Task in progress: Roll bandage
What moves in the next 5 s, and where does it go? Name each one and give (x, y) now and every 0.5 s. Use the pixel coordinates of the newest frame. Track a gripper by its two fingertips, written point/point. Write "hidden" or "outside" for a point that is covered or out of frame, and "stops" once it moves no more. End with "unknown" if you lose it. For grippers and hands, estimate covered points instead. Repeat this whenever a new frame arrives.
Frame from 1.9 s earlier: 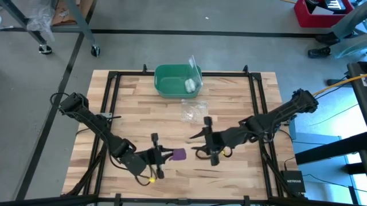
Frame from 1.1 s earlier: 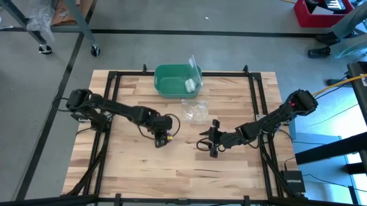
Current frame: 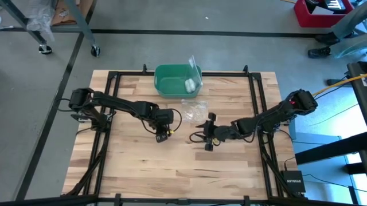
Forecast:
clear plastic bag: (194, 112) (194, 112) (194, 112) (195, 126) (194, 138) (190, 144) (193, 146) (193, 146) (194, 146) (195, 143) (194, 137)
robot's left gripper: (164, 128)/(165, 132) (164, 129)/(165, 131) (163, 125)/(163, 129) (168, 123)/(168, 127) (180, 126)/(181, 129) (178, 127)/(179, 130) (177, 130)/(178, 133) (180, 137)/(182, 139) (183, 137)/(183, 139) (185, 131)/(185, 132) (190, 130)/(190, 131)
robot's right gripper: (195, 134)/(196, 127) (194, 130)/(195, 124) (196, 125)/(197, 118) (196, 133)/(196, 127) (200, 160)/(199, 154) (196, 138)/(196, 132) (194, 144)/(195, 138) (194, 144)/(194, 137) (194, 143)/(194, 137) (196, 135)/(197, 128) (193, 132)/(195, 125)

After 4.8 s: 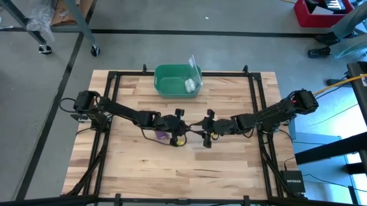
clear plastic bag: (194, 137) (195, 138) (194, 136) (192, 134) (191, 132) (190, 131) (189, 130) (188, 130) (188, 130) (188, 131) (187, 135)
robot's left gripper: (190, 129)/(190, 130) (191, 130)/(190, 131) (190, 128)/(190, 132) (186, 122)/(186, 128) (187, 125)/(187, 130) (187, 127)/(187, 128) stops
robot's right gripper: (193, 132)/(194, 125) (194, 134)/(194, 130) (195, 131)/(195, 131) (197, 124)/(197, 124) (191, 128)/(191, 127) (190, 127)/(190, 127) (192, 125)/(192, 122) (183, 127)/(184, 123) (184, 126)/(184, 125) (185, 128)/(185, 127) (188, 131)/(188, 130)

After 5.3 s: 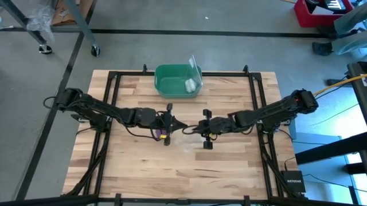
clear plastic bag: (186, 139) (187, 139) (188, 139) (191, 142) (194, 147) (193, 149) (194, 151) (195, 152) (194, 152) (191, 149) (189, 143)
robot's left gripper: (187, 127)/(187, 127) (185, 128)/(185, 132) (190, 130)/(190, 134) (191, 129)/(191, 129) (190, 129)/(190, 129) (192, 135)/(192, 135) (191, 133)/(190, 137) (191, 134)/(191, 136) (191, 133)/(191, 135) (191, 136)/(191, 140) (193, 135)/(192, 139)

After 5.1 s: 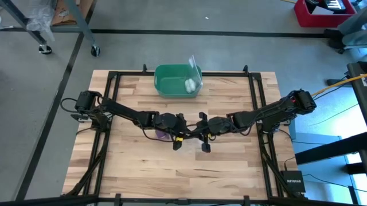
robot's right gripper: (189, 137)/(189, 135) (189, 136)/(188, 133) (192, 135)/(192, 134) (195, 137)/(195, 136) (199, 138)/(199, 136) (198, 134)/(199, 127) (196, 137)/(195, 130) (193, 140)/(192, 133) (193, 135)/(193, 135) stops

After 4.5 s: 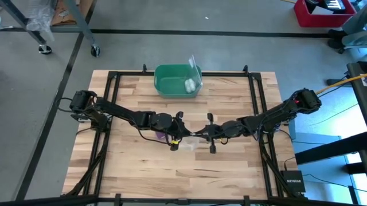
clear plastic bag: (188, 141) (186, 142) (185, 142) (186, 140) (186, 138) (185, 138) (183, 138) (181, 140) (181, 140) stops

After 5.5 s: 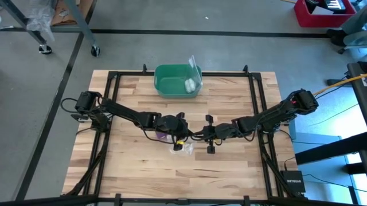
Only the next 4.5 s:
clear plastic bag: (181, 144) (183, 149) (186, 157) (186, 157) (186, 156) (183, 153) (180, 146) stops

